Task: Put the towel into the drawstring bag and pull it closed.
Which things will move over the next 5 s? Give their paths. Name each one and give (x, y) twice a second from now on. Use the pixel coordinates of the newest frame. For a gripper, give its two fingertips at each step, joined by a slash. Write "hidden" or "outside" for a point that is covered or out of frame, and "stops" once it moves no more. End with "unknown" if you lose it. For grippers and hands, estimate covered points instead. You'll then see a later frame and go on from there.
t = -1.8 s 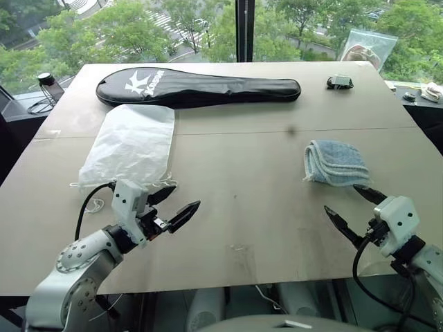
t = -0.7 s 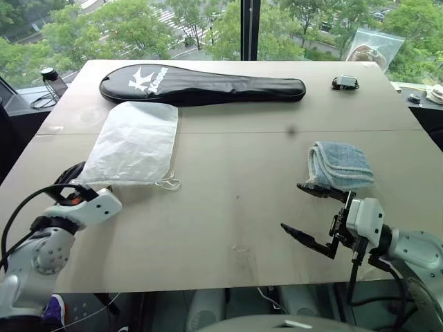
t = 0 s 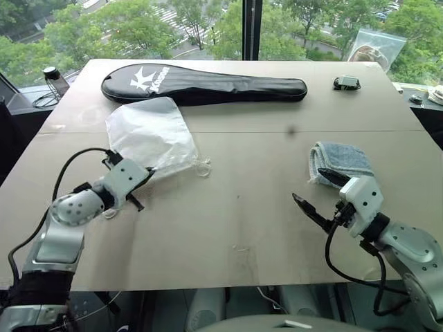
white drawstring bag: (152, 141) (165, 145) (184, 146) (204, 147) (214, 144) (234, 139) (221, 134) (209, 151) (205, 159) (202, 164) (204, 161)
folded blue towel: (338, 164) (338, 164) (335, 165) (332, 165) (294, 181) (261, 177) (239, 149) (229, 163) (225, 171) (221, 174) (218, 172)
left gripper: (154, 168)/(156, 171) (172, 170)/(176, 172) (198, 158)/(200, 160) (224, 145)/(225, 147) (233, 142)/(235, 144) (244, 152)/(246, 154) (236, 171)/(238, 173) (238, 162)/(240, 164) (237, 155)/(240, 158) (234, 150)/(237, 155) (238, 148)/(241, 153)
right gripper: (292, 194)/(318, 169) (292, 201)/(316, 177) (309, 185)/(323, 171) (327, 168)/(330, 165) (293, 179)/(297, 176) (261, 172)/(265, 170) (249, 160)/(253, 156) (247, 172)/(259, 164) (252, 180)/(266, 170) (259, 186)/(272, 174) (245, 176)/(253, 168)

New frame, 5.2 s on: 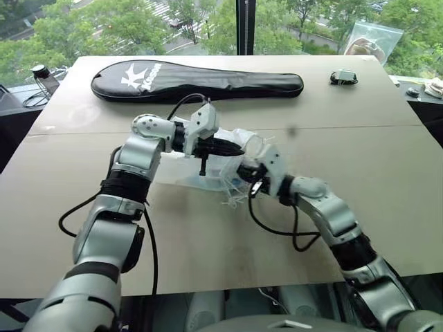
white drawstring bag: (207, 158) (217, 154) (208, 147) (206, 144) (205, 145) (207, 143) (216, 140) (243, 129) (255, 124) stops
folded blue towel: (216, 169) (225, 168) (218, 159) (217, 156) (219, 157) (221, 156) (231, 150) (245, 139) stops
left gripper: (242, 147)/(245, 153) (239, 144)/(242, 149) (216, 141)/(220, 145) (219, 141)/(223, 145) (223, 140)/(227, 143) (226, 139)/(229, 142) (226, 137)/(230, 140) (236, 120)/(239, 124) (241, 125)/(245, 129) (239, 125)/(242, 129) (237, 126)/(240, 129)
right gripper: (234, 168)/(239, 163) (228, 169)/(233, 167) (254, 167)/(260, 160) (255, 152)/(264, 145) (260, 147)/(267, 140) (253, 142)/(260, 136) (264, 133)/(268, 130) (267, 142)/(273, 137) (246, 163)/(256, 155) (250, 162)/(258, 155) (253, 160)/(260, 154)

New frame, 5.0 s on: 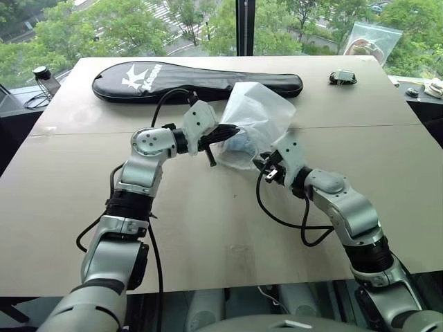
white drawstring bag: (254, 126) (254, 126) (253, 125) (254, 124) (253, 124) (253, 125) (252, 125) (252, 125) (252, 125) (258, 129) (263, 136)
folded blue towel: (244, 138) (244, 138) (247, 137) (247, 137) (247, 137) (245, 137) (244, 137) (244, 137) (244, 137) (249, 140) (256, 145)
left gripper: (237, 126)/(240, 129) (238, 126)/(242, 129) (240, 124)/(243, 128) (242, 121)/(245, 125) (240, 120)/(243, 123) (235, 121)/(238, 125) (234, 121)/(238, 125) (235, 120)/(239, 123) (235, 119)/(238, 123) (237, 119)/(240, 123) (249, 122)/(252, 126)
right gripper: (253, 160)/(260, 154) (250, 159)/(255, 155) (267, 157)/(271, 154) (272, 166)/(285, 159) (269, 163)/(282, 151) (268, 157)/(274, 151) (287, 160)/(290, 157) (264, 161)/(278, 148) (262, 157)/(266, 153) (274, 156)/(278, 152) (280, 162)/(287, 157)

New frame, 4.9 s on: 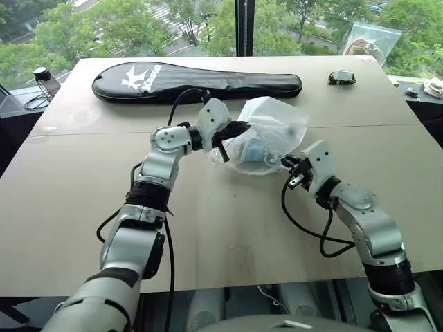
white drawstring bag: (263, 136) (265, 138) (265, 136) (266, 135) (268, 137) (268, 138) (267, 138) (267, 138) (268, 117) (282, 80) (288, 81)
folded blue towel: (255, 145) (258, 145) (260, 145) (262, 146) (264, 146) (264, 147) (263, 147) (263, 147) (266, 125) (276, 99) (283, 98)
left gripper: (248, 122)/(251, 126) (251, 122)/(255, 127) (252, 123)/(255, 127) (244, 133)/(249, 138) (226, 149)/(235, 157) (218, 158)/(229, 167) (217, 158)/(228, 167) (216, 151)/(226, 163) (200, 100)/(206, 108) (174, 27)/(178, 29) (153, 37)/(157, 38)
right gripper: (281, 160)/(286, 156) (276, 173)/(289, 162) (292, 157)/(298, 151) (305, 148)/(307, 146) (306, 152)/(308, 150) (307, 156)/(309, 154) (308, 157)/(310, 155) (309, 157)/(311, 155) (334, 127)/(337, 124) (394, 58)/(399, 55) outside

